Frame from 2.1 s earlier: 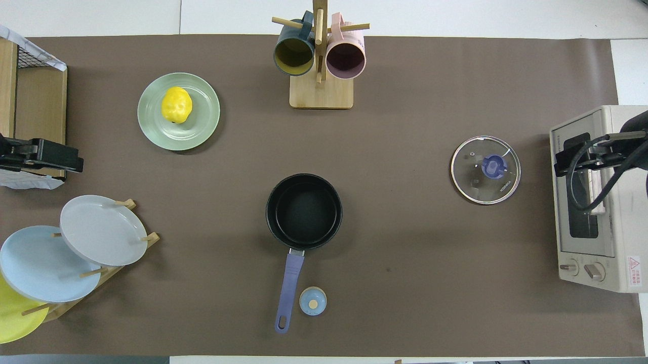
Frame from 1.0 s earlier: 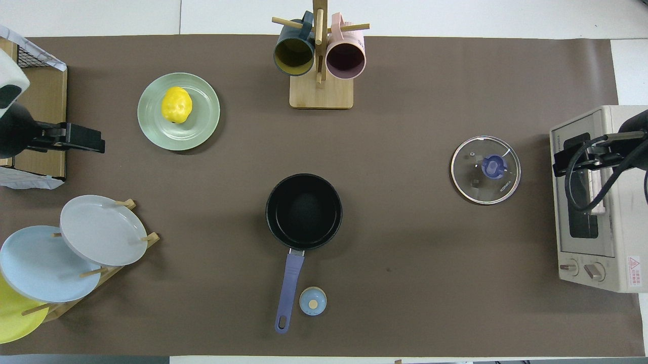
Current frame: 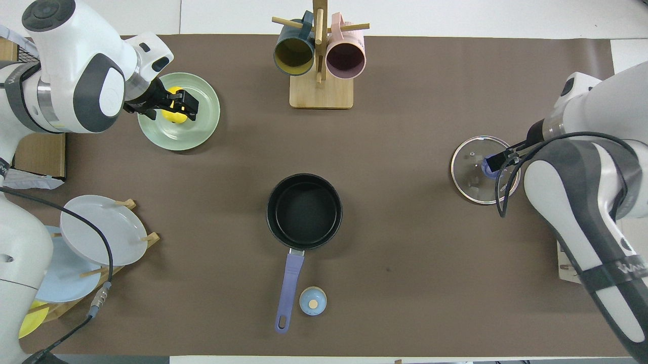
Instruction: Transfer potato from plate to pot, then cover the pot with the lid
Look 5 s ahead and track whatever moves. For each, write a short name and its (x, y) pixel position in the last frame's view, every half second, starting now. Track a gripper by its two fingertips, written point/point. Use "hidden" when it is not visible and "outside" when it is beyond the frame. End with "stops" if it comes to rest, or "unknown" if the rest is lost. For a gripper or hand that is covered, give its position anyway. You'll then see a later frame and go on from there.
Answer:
yellow potato: (176, 105) (176, 105) (176, 105) (176, 105) (176, 105) (176, 103) (193, 123) (235, 172) (311, 228) (308, 223) (305, 221)
glass lid with blue knob: (485, 170) (485, 170) (485, 170) (485, 170) (485, 170) (487, 169) (492, 165) (498, 160) (489, 165) stops
robot's left gripper: (192, 115)/(155, 115) (194, 110)/(158, 112) (190, 107)/(154, 109) (191, 102)/(155, 104) (193, 101)/(158, 103) (187, 101)/(164, 102) (185, 91)/(159, 95) (255, 165)/(225, 172) (324, 219)/(299, 223) (320, 213)/(295, 215) (316, 214)/(292, 217)
robot's right gripper: (529, 149)/(491, 165) (510, 162)/(478, 178) (507, 163)/(474, 176) (504, 159)/(475, 171) (504, 160)/(475, 172) (501, 164)/(478, 173) (516, 147)/(491, 158) (519, 147)/(490, 161) (512, 150)/(483, 165) stops

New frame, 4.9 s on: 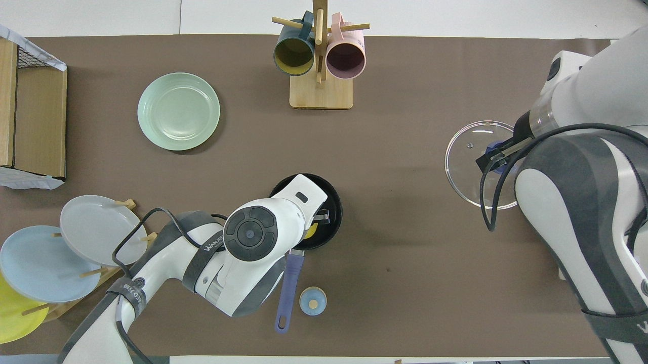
glass lid with blue knob: (489, 165) (490, 167) (490, 174) (483, 172) (410, 180) (333, 194) hidden hidden hidden hidden hidden
robot's left gripper: (316, 213)/(293, 216) (316, 219)/(293, 221) (318, 221)/(295, 221) (315, 208)/(276, 211) (159, 157)/(106, 158) (101, 170)/(49, 167) (94, 171)/(41, 168) (69, 185)/(9, 182) (67, 160)/(8, 157) (69, 165)/(11, 162) (61, 168)/(1, 165)
robot's right gripper: (512, 150)/(484, 165) (512, 151)/(484, 166) (513, 158)/(485, 173) (512, 158)/(484, 173) (414, 173)/(383, 185) (324, 195)/(295, 204) (306, 190)/(278, 198) (309, 195)/(282, 203) (312, 198)/(285, 206) (316, 203)/(289, 212) (316, 205)/(289, 214)

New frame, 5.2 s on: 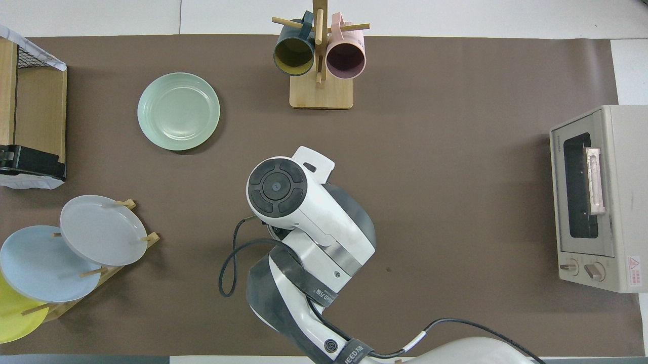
robot's left gripper: (56, 169)/outside (80, 146)/(25, 145) (119, 114)/(72, 111) (86, 101)/(33, 99) (66, 144)/(8, 142) (62, 152)/(4, 151) (53, 153)/outside (61, 179)/(2, 177) (60, 179)/(1, 177) (59, 175)/(0, 174) (59, 173)/outside
robot's right gripper: (315, 206)/(289, 214) (315, 206)/(289, 214) (323, 202)/(284, 214) (365, 166)/(320, 176) (489, 149)/(433, 154) (572, 148)/(514, 155) (594, 160)/(538, 167) (597, 168)/(542, 175) (600, 166)/(545, 173) (605, 167)/(551, 170) (606, 166)/(553, 170)

